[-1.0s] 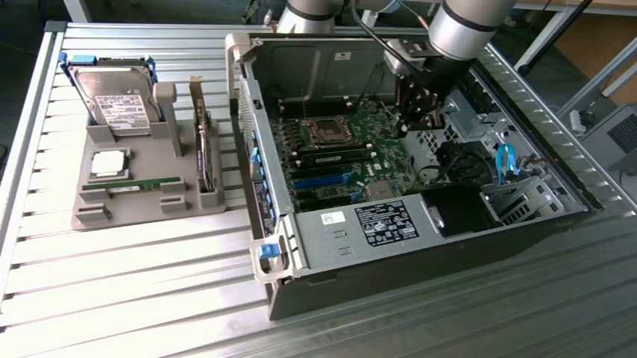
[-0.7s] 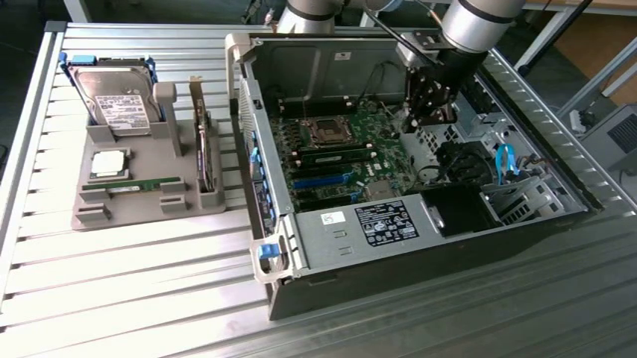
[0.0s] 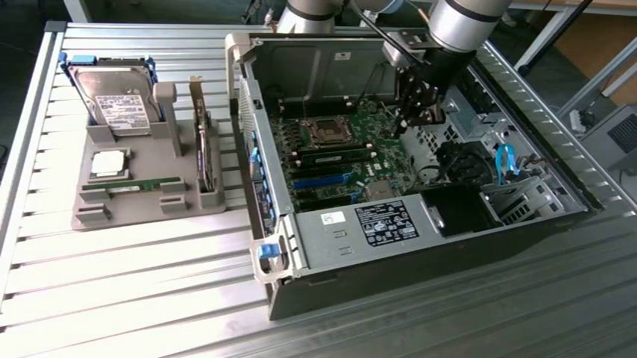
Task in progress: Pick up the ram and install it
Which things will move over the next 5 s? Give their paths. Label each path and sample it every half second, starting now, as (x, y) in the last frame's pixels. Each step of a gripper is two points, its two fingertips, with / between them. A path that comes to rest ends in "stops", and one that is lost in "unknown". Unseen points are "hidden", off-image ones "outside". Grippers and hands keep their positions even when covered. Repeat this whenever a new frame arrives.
black robot gripper: (394, 133)/(398, 135) (393, 133)/(397, 135) (389, 134)/(393, 136) (380, 139)/(384, 141) (371, 146)/(375, 148) (361, 148)/(365, 150) (351, 149)/(355, 151) (330, 153)/(334, 155) (303, 161)/(307, 163) (315, 153)/(319, 155) (330, 145)/(334, 147)

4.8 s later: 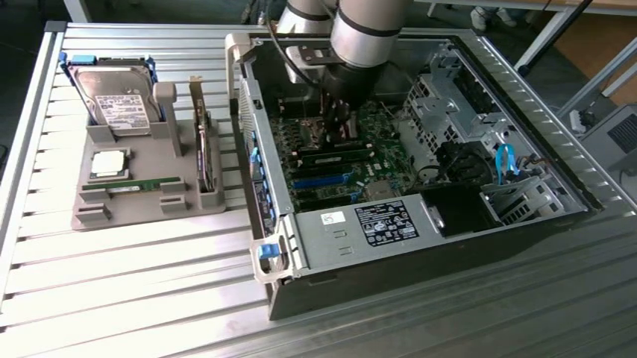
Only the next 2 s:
black robot gripper: (322, 148)/(326, 150) (340, 139)/(344, 141) (358, 130)/(362, 132) (376, 125)/(380, 127) (393, 120)/(397, 121)

